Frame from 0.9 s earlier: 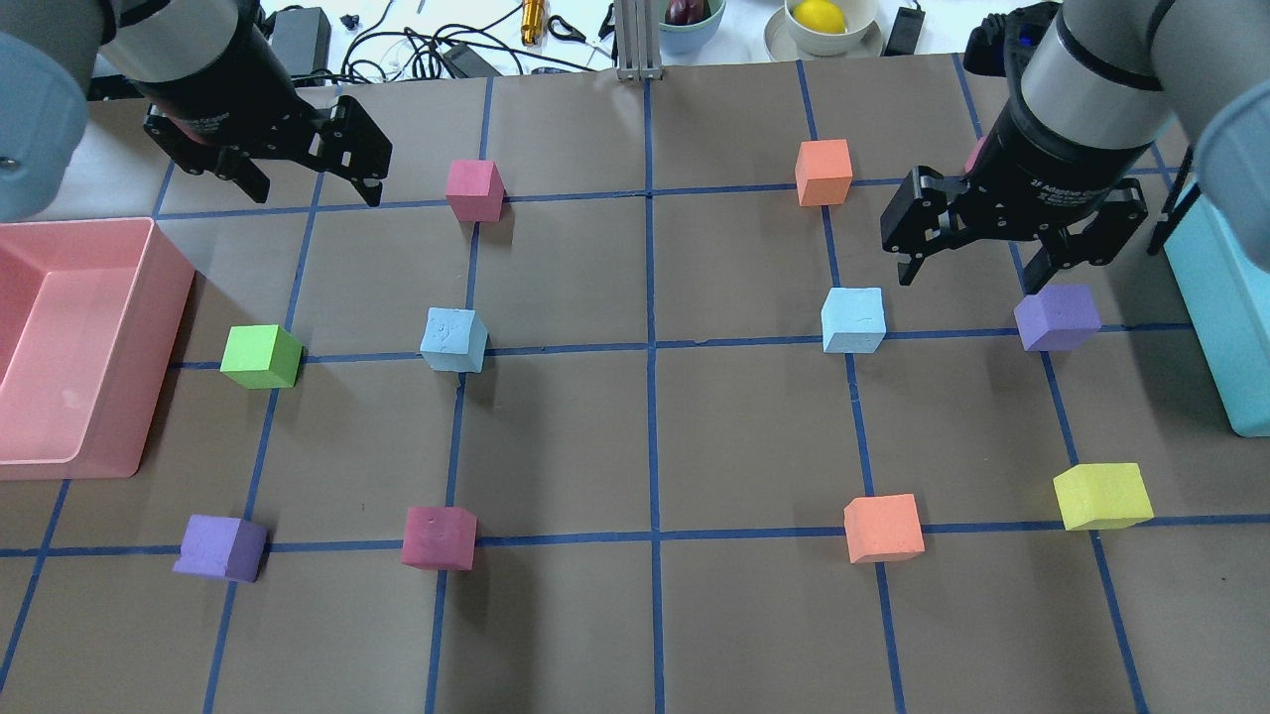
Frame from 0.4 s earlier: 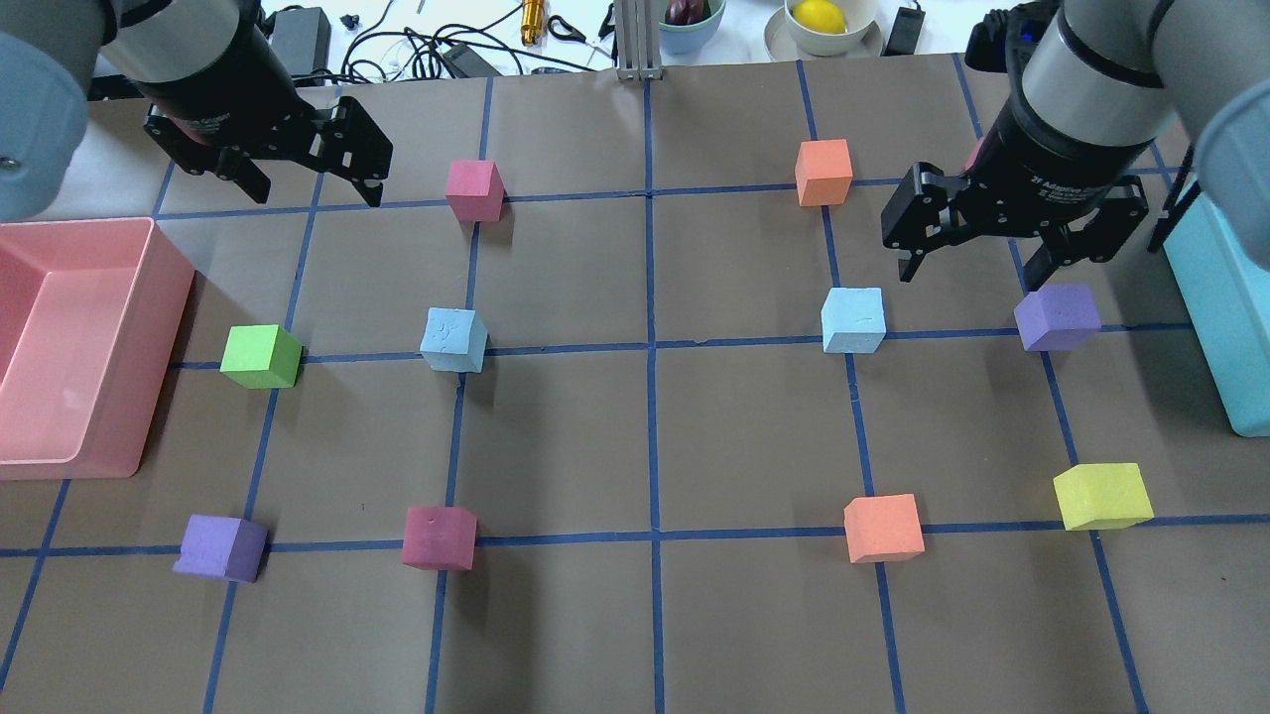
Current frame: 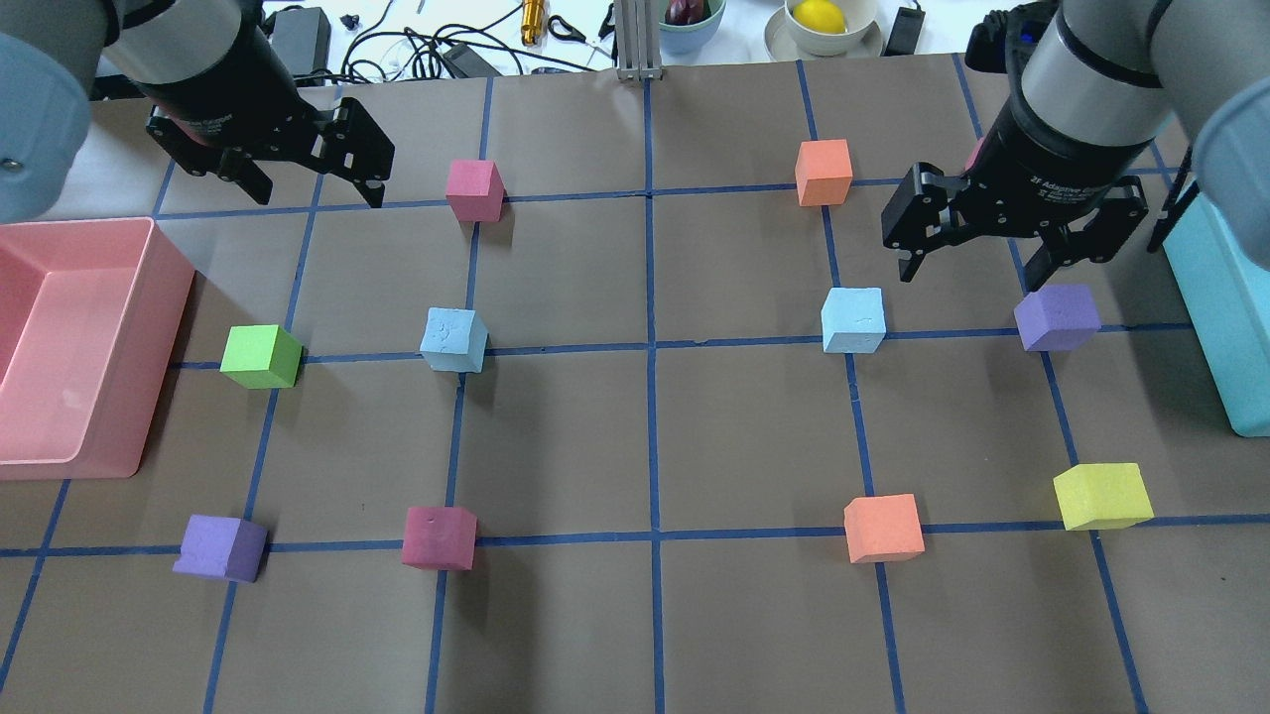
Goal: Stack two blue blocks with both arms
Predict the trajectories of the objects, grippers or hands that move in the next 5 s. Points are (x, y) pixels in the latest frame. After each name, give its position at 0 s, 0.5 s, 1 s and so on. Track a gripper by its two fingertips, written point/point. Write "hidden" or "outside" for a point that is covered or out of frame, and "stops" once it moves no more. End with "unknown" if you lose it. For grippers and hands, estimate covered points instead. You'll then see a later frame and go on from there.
light blue block: (454, 339) (454, 339) (454, 339) (454, 339) (454, 339) (454, 339) (453, 336) (449, 327) (445, 316) (442, 307) (439, 298)
light blue block: (853, 319) (853, 319) (853, 319) (853, 319) (853, 319) (853, 319) (851, 319) (773, 324) (697, 364) (672, 383) (665, 392)
robot's left gripper: (273, 196)/(376, 199) (294, 224)/(391, 227) (351, 276)/(434, 279) (394, 326)/(466, 328) (412, 337)/(480, 339) (424, 343)/(483, 345) (437, 341)/(476, 343) (434, 331)/(473, 332) (432, 317)/(471, 319) (431, 312)/(471, 314) (426, 301)/(467, 303)
robot's right gripper: (909, 271)/(1024, 280) (909, 274)/(1024, 283) (881, 277)/(982, 284) (842, 259)/(922, 264) (826, 277)/(899, 282) (824, 305)/(892, 310) (836, 319)/(879, 323) (762, 317)/(806, 319) (671, 369)/(713, 368) (648, 388)/(689, 388) (645, 394)/(686, 393)

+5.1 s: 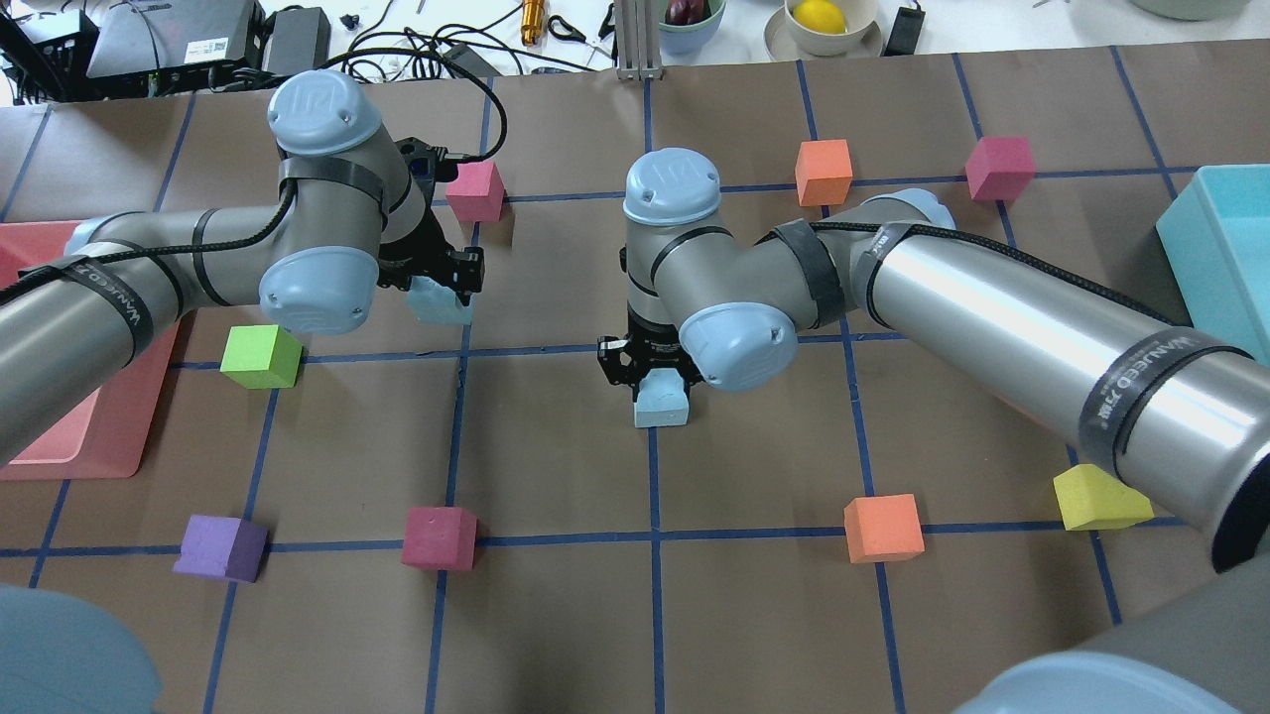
light blue block: (439, 296) (436, 287) (435, 284) (505, 304) (575, 324) (624, 343) (644, 361) (661, 377) stops
robot's left gripper: (425, 297)/(466, 298) (422, 291)/(463, 293) (421, 286)/(462, 288) (445, 276)/(488, 277) (541, 297)/(586, 297) (613, 361)/(659, 359) (631, 378)/(676, 375) (638, 380)/(683, 376) (632, 384)/(688, 377) (618, 345)/(695, 331) (469, 260)/(554, 249)
robot's right gripper: (645, 394)/(686, 394) (629, 381)/(700, 380) (659, 309)/(739, 310) (789, 243)/(879, 240) (865, 239)/(968, 233) (899, 234)/(1006, 231) (907, 239)/(1017, 237) stops

